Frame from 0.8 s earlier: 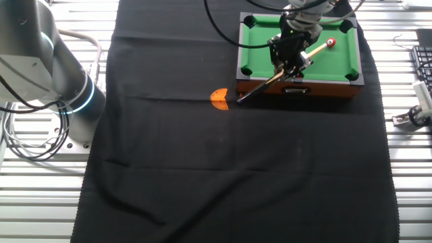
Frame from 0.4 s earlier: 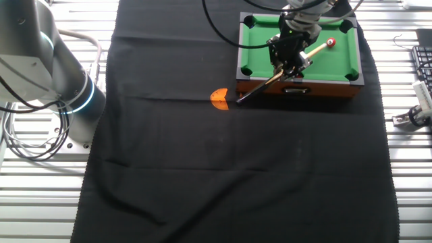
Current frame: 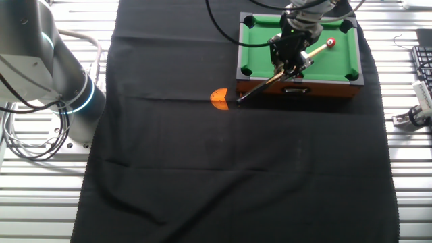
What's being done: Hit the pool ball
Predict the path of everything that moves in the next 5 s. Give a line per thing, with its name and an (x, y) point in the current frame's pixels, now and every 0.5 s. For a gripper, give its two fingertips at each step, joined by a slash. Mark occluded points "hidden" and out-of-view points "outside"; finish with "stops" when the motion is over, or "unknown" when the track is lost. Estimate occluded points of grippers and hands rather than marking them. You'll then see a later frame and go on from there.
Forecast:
wooden pool cue with black handle: (283, 72) (283, 72) (284, 71) (289, 68) (293, 65) (296, 62) (298, 59) (299, 56) (300, 55) (295, 54) (289, 53)
red pool ball: (331, 42) (331, 42) (331, 42) (336, 40) (341, 38) (343, 35) (343, 31) hidden hidden hidden hidden
gripper: (278, 76)/(282, 79) (278, 75)/(282, 79) (282, 73)/(285, 76) (287, 70)/(290, 73) (289, 67)/(292, 70) (292, 64)/(296, 67) (294, 61)/(298, 64) (296, 58)/(299, 61) (297, 57)/(300, 60) (289, 56)/(292, 59) (284, 57)/(287, 60)

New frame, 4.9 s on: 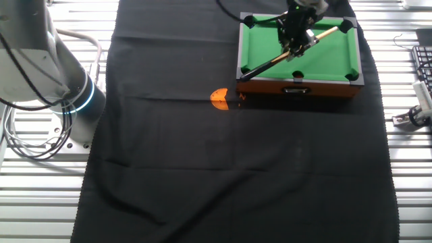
wooden pool cue with black handle: (289, 53) (288, 54) (287, 55) (287, 57) (287, 58) (287, 59) (287, 59) (287, 59) (286, 60) (283, 61) (280, 59)

